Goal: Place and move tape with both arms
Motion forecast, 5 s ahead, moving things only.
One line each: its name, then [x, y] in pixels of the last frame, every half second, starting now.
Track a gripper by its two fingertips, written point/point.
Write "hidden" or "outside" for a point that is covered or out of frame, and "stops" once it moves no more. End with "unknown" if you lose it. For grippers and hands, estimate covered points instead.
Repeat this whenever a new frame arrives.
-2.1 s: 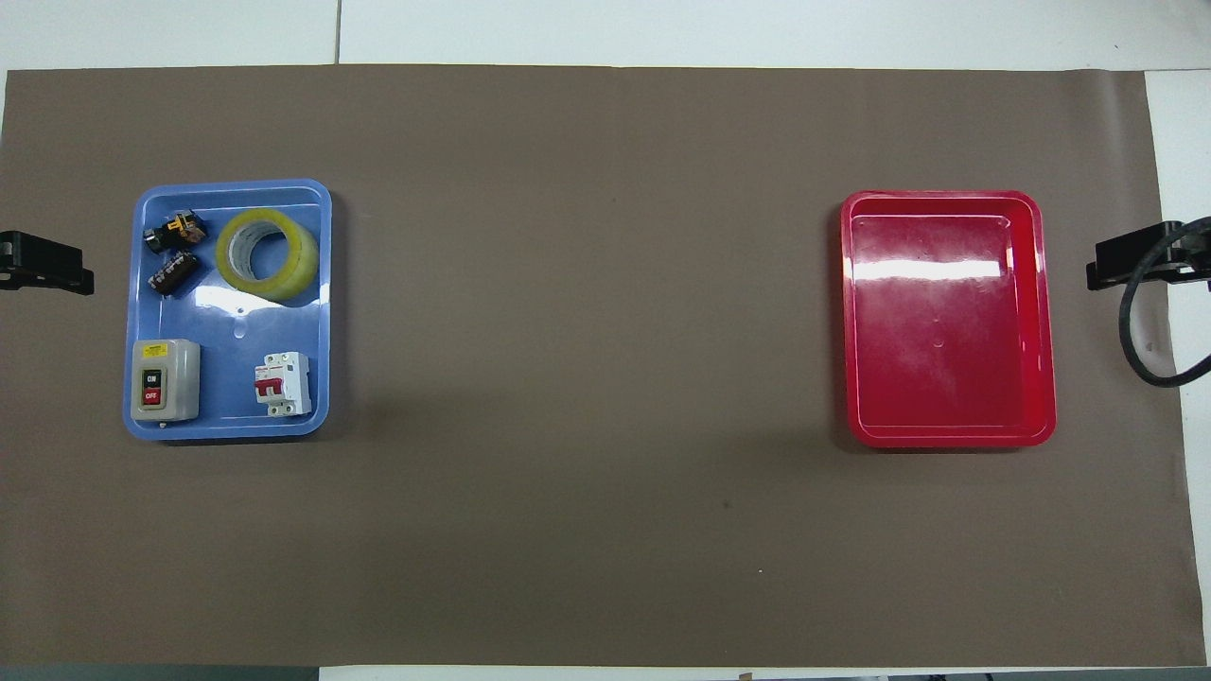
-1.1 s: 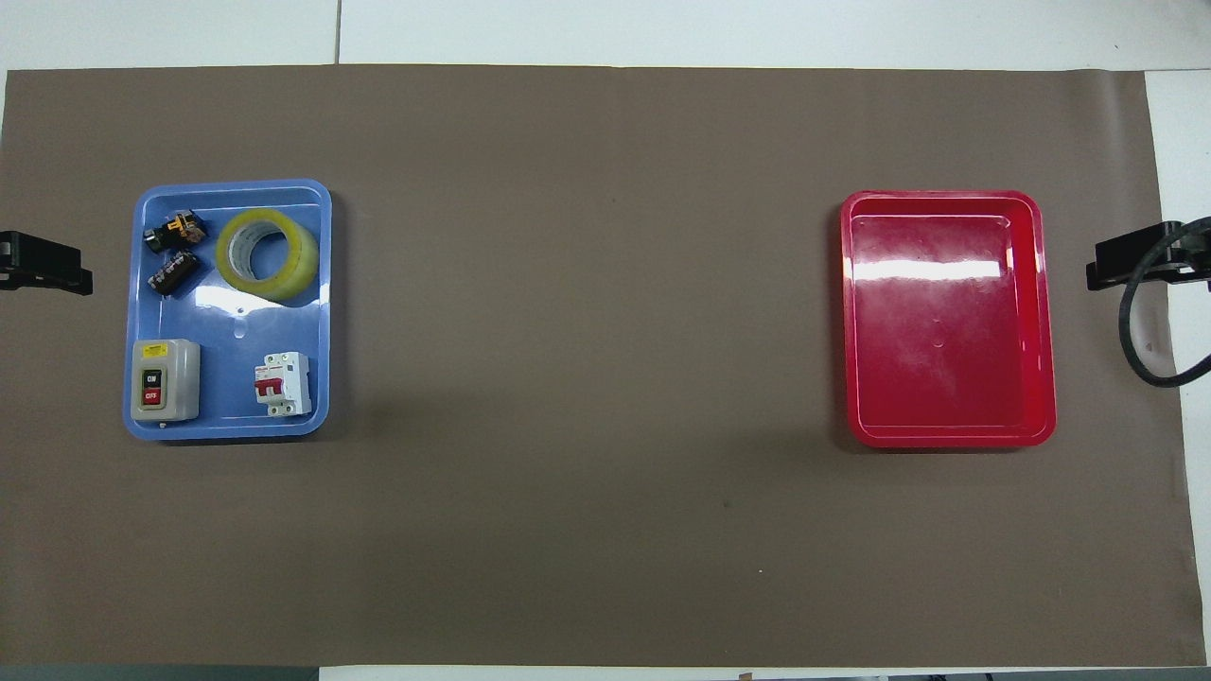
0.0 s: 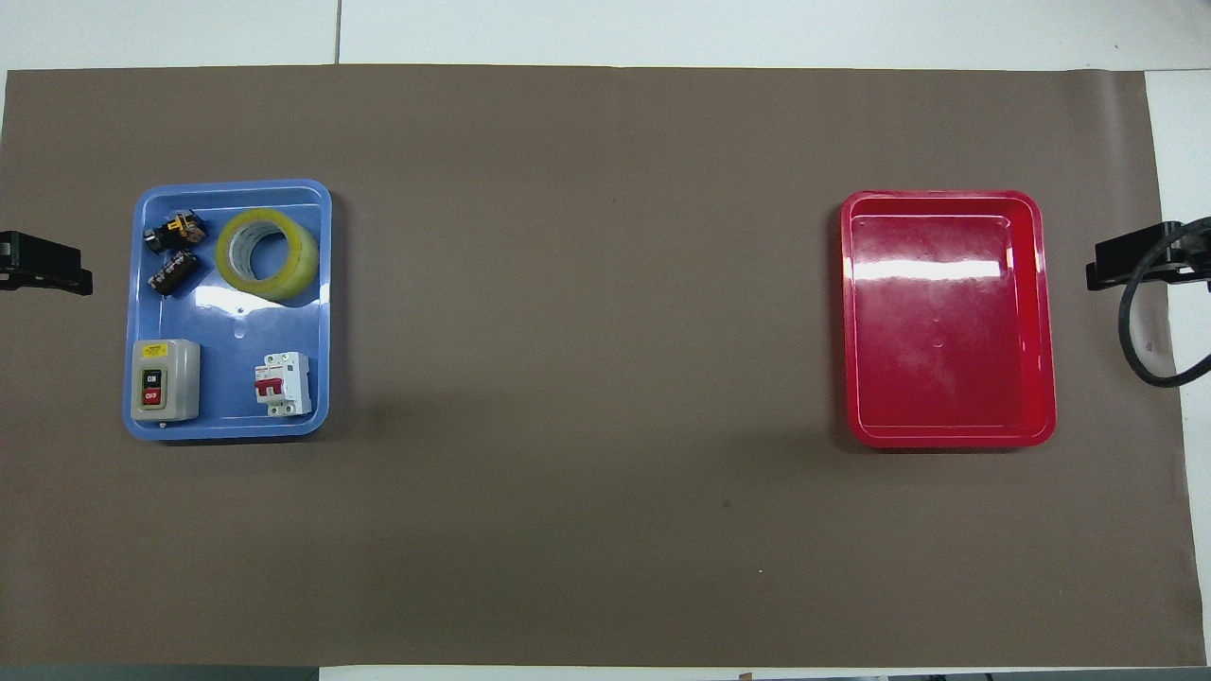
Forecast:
yellow tape roll: [267, 255] [267, 255] [267, 255] [267, 255] [267, 255] [267, 255] [267, 255] [267, 255] [259, 244] [323, 237] [486, 270]
robot's left gripper: [72, 279]/outside [72, 279]/outside [74, 279]/outside [74, 279]/outside [83, 252]/outside [169, 218]/[86, 226] [237, 236]/[166, 242] [250, 249]/[202, 257] [224, 242]/[208, 245] [270, 227]/[253, 231] [466, 270]/[451, 276]

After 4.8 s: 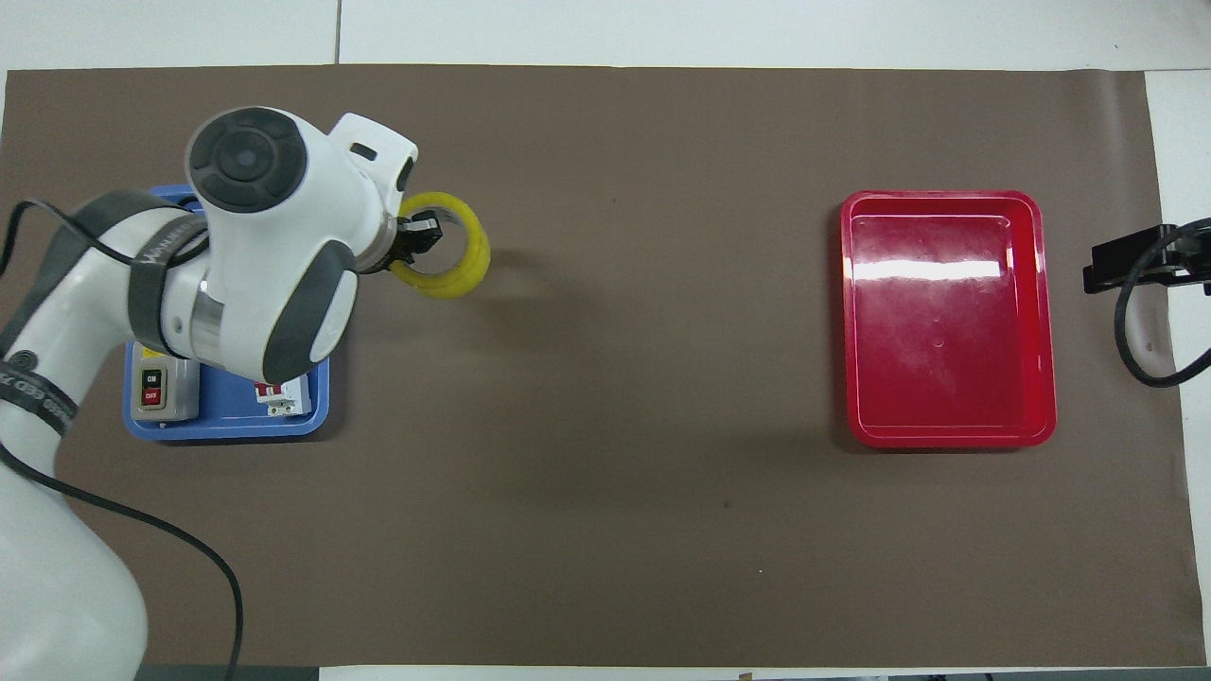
yellow tape roll: [437, 244] [564, 311] [591, 334] [604, 344] stops
robot's left gripper: [402, 248]/[386, 254] [534, 310]/[519, 316] [575, 345]/[561, 350] [585, 335]/[544, 349] [510, 269]/[439, 297] [361, 243]/[280, 264] [180, 245]/[86, 263] [87, 256]/outside [89, 276]/outside stops
robot's right gripper: outside/[1097, 278] outside/[1099, 279] outside/[1099, 279] outside/[1099, 279] [1209, 281]/[1097, 280] [1039, 280]/[936, 290] [784, 278]/[700, 286] [701, 293]/[628, 300] [678, 321]/[613, 335] [677, 329]/[614, 346] [656, 337]/[623, 346]

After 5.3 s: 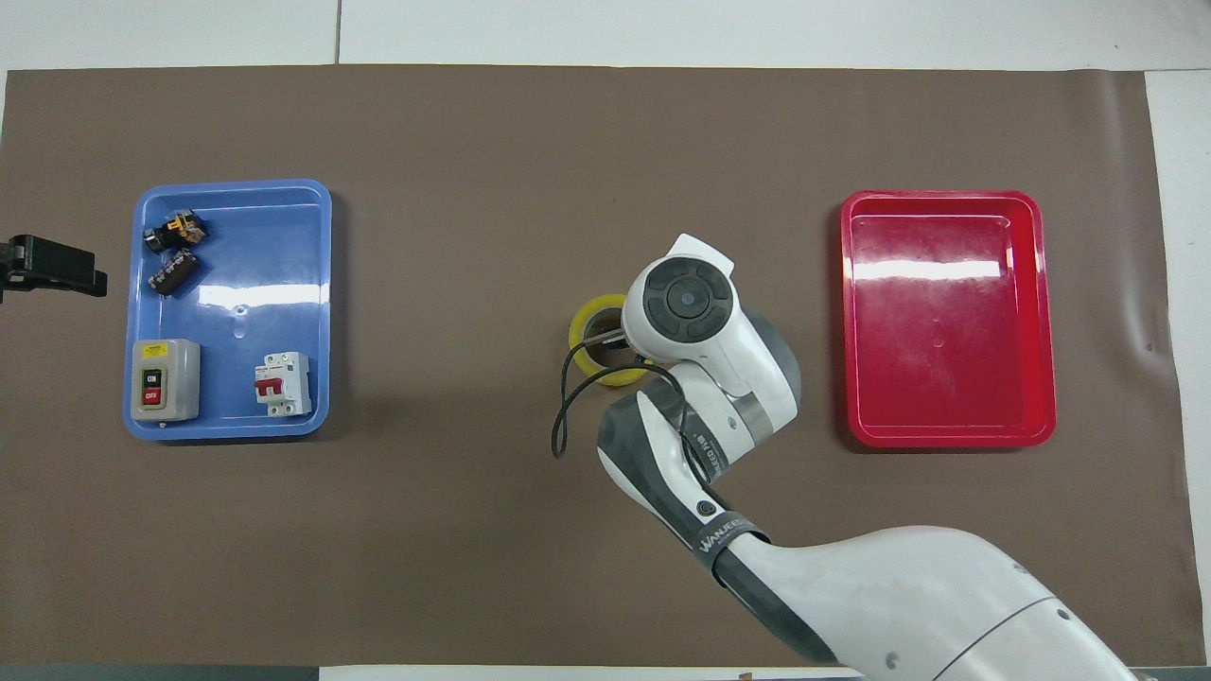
yellow tape roll: [613, 339] [777, 248] [932, 247] [956, 298] [948, 321] stops
robot's right gripper: [659, 327]/[644, 331] [812, 243]/[794, 244] [991, 238]/[974, 241] [998, 297]/[981, 300] [987, 314]/[972, 316] [986, 317]/[969, 320] [1028, 282]/[960, 286] [1056, 246]/[968, 235] [1169, 283]/[1060, 267] outside/[1095, 275] [1186, 287]/[1068, 282]

